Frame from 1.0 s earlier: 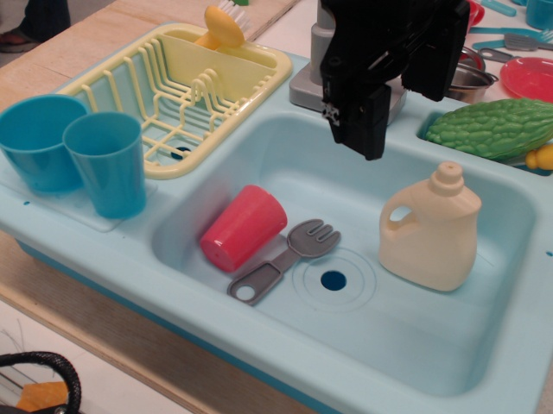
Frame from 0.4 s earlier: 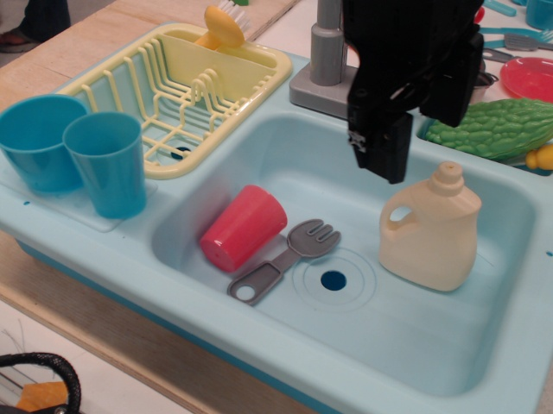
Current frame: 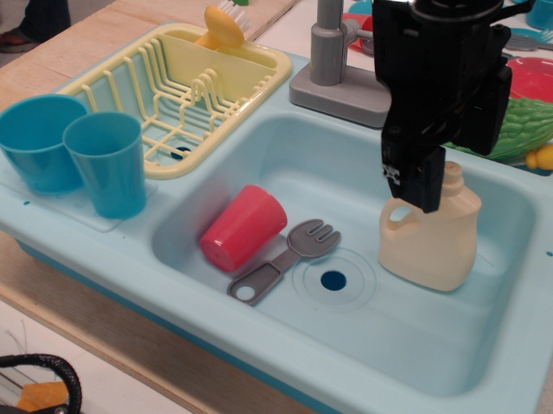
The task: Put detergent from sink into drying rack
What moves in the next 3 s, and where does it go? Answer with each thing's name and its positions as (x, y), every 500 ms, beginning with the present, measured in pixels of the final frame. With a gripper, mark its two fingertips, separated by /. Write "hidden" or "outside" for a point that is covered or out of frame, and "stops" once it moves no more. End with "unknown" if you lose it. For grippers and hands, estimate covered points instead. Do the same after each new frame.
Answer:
cream detergent bottle: (430, 231) (430, 233) (404, 229) (324, 122) (236, 24) (199, 73) (177, 102)
black robot gripper: (429, 208)/(483, 152) (444, 254)/(491, 199) (435, 260)/(464, 224) (357, 153)/(387, 117) (260, 47)/(293, 16) (207, 39)/(258, 6) (175, 34)/(238, 0)

